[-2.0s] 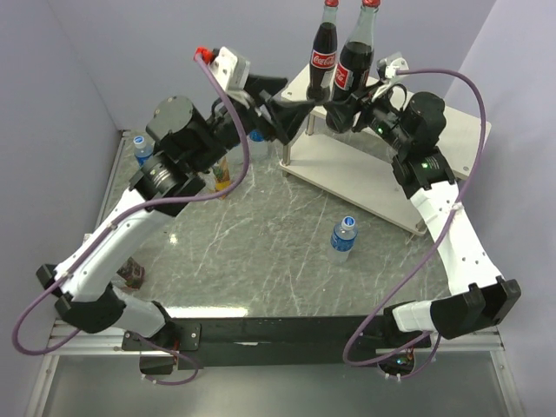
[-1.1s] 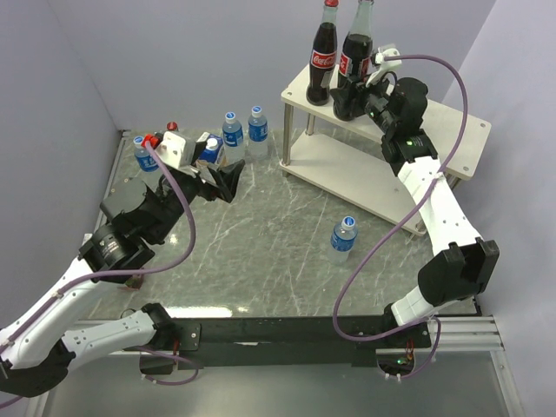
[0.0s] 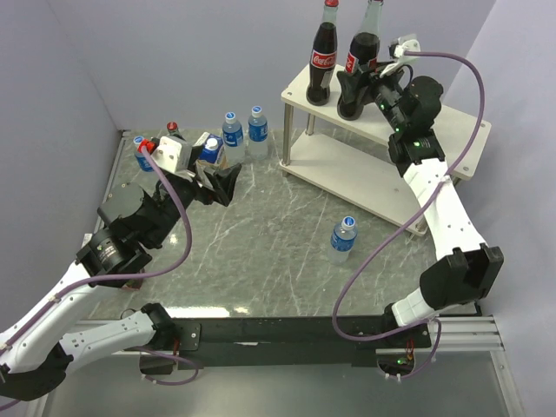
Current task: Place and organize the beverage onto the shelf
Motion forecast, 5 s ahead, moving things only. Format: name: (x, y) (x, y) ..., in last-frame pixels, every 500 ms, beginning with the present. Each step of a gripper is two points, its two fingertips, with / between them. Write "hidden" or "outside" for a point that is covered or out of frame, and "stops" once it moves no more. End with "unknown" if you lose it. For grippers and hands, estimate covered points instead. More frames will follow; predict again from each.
glass Coca-Cola bottle: (184, 161) (184, 161) (184, 161) (184, 161) (184, 161) (184, 161) (184, 161) (182, 173) (185, 191) (210, 206) (240, 203)
robot's left gripper: (204, 147)/(240, 163) (204, 148)/(240, 164) (202, 149)/(238, 165) (200, 144)/(235, 151) (156, 139)/(187, 132) (161, 129)/(185, 123) (168, 130)/(183, 128) (175, 132)/(184, 131) (169, 161)/(179, 161) (204, 182)/(214, 184) (231, 166)/(241, 169)
robot's right gripper: (339, 72)/(366, 64) (339, 67)/(369, 56) (348, 62)/(380, 49) (360, 99)/(395, 74) (315, 216)/(321, 193) (314, 229)/(319, 204) (315, 229)/(319, 204) (316, 228)/(320, 203) (313, 232)/(316, 207) (265, 259)/(265, 230) (239, 234)/(253, 207)

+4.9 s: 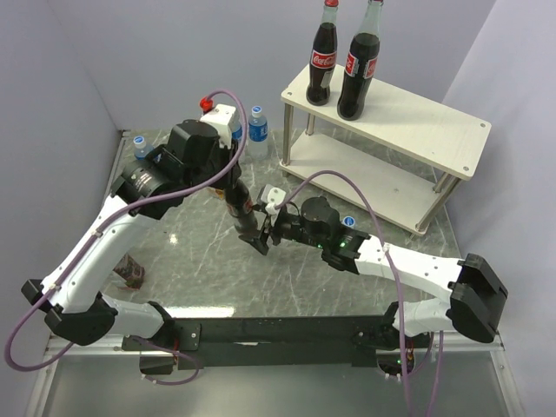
glass Coca-Cola bottle: (240, 203) (245, 201) (250, 198) (255, 197) (256, 197) (263, 203) (274, 193) (294, 170) (327, 149) (361, 128) (396, 103)
robot's left gripper: (230, 168)/(240, 171) (239, 163)/(249, 166) (245, 163)/(255, 167) (245, 159)/(256, 162) (244, 157)/(254, 160) (237, 136)/(262, 141) (229, 132)/(259, 138) (186, 142)/(217, 147) (194, 155)/(225, 159) (200, 156)/(231, 161) (197, 160)/(228, 166)
robot's right gripper: (239, 236)/(251, 208) (239, 221)/(257, 197) (238, 224)/(255, 199) (237, 216)/(255, 191) (239, 212)/(253, 192) (251, 222)/(263, 203) (262, 223)/(273, 207) (274, 188)/(288, 171) (311, 141)/(332, 123) (327, 135)/(351, 119) (366, 118)/(393, 108)

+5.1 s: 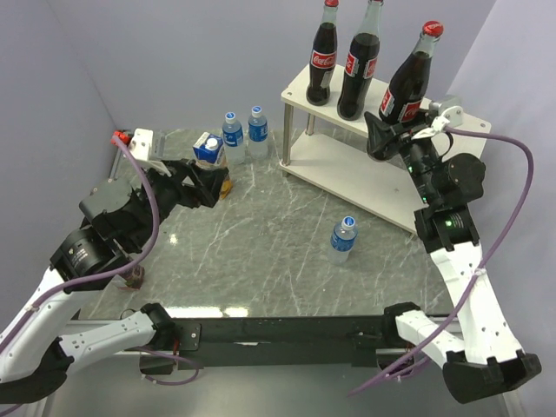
glass Coca-Cola bottle: (403, 97) (400, 85) (400, 78) (401, 75) stops
robot's left gripper: (196, 161)/(227, 168) (196, 165)/(227, 172) (197, 166)/(228, 173) (196, 167)/(227, 174) (195, 167)/(226, 175) (195, 167)/(226, 175) (193, 167)/(224, 175) (191, 168)/(222, 175) (198, 166)/(232, 174) (200, 168)/(233, 172) (211, 178)/(242, 185)
robot's right gripper: (368, 110)/(396, 100) (371, 97)/(397, 91) (374, 91)/(400, 87) (374, 85)/(400, 81) (375, 85)/(401, 81) (376, 79)/(406, 75) (387, 61)/(423, 55) (393, 58)/(433, 49) (395, 80)/(439, 61) (370, 166)/(402, 132) (348, 231)/(361, 202)

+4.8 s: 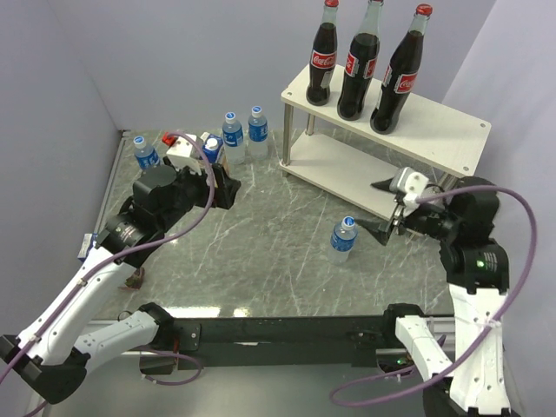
blue-label water bottle: (342, 241) (342, 241) (342, 241) (342, 241) (342, 241) (339, 237) (336, 234) (335, 231) (337, 225) (336, 225) (326, 222)
robot's left gripper: (207, 175)/(239, 182) (217, 186)/(245, 196) (210, 197)/(238, 210) (212, 200)/(239, 213) (218, 200)/(244, 214) (273, 219)/(293, 237) (304, 231)/(322, 255) (322, 222)/(339, 247) (331, 221)/(343, 238) (332, 222)/(343, 238) (317, 223)/(329, 238)
robot's right gripper: (354, 216)/(370, 184) (342, 229)/(354, 208) (333, 231)/(347, 212) (338, 229)/(348, 214) (340, 227)/(346, 219) (340, 223)/(346, 216) (338, 214)/(345, 208) (336, 213)/(343, 206) (337, 206)/(344, 200) (338, 207)/(354, 194) (341, 210)/(358, 193)

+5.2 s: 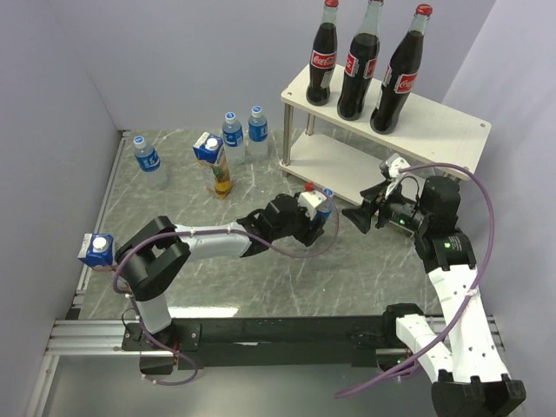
blue-label water bottle: (320, 215) (307, 171) (306, 153) (309, 148) stops
robot's left gripper: (310, 216)/(322, 230) (295, 164)/(310, 173) (302, 155)/(316, 164) (303, 150)/(318, 159) (305, 145)/(319, 154) (305, 144)/(321, 154) (306, 139)/(327, 152) (295, 136)/(318, 150) (274, 141)/(300, 155) (220, 119)/(251, 124) (119, 134)/(144, 119)

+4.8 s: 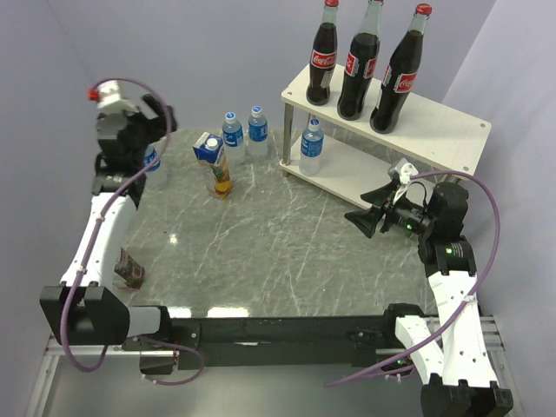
blue-label water bottle: (149, 162) (149, 162) (149, 162) (151, 162) (171, 183) (213, 214) (265, 226) (301, 227) (316, 227) (319, 229) (324, 238)
robot's left gripper: (143, 119)/(172, 108) (125, 145)/(146, 132) (129, 144)/(146, 135) (138, 142)/(147, 138) (149, 159)/(159, 156) (193, 189)/(202, 189) (268, 204)/(276, 209) (300, 197)/(308, 203) (316, 201)/(324, 206) (319, 200)/(328, 206) (290, 171)/(315, 192)
robot's right gripper: (346, 213)/(361, 196) (346, 213)/(360, 196) (345, 213)/(360, 196) (345, 213)/(360, 196) (345, 214)/(359, 196) (340, 227)/(350, 205) (319, 245)/(325, 222) (308, 234)/(321, 212) (305, 231)/(320, 210) (309, 226)/(318, 214) (314, 234)/(323, 222)

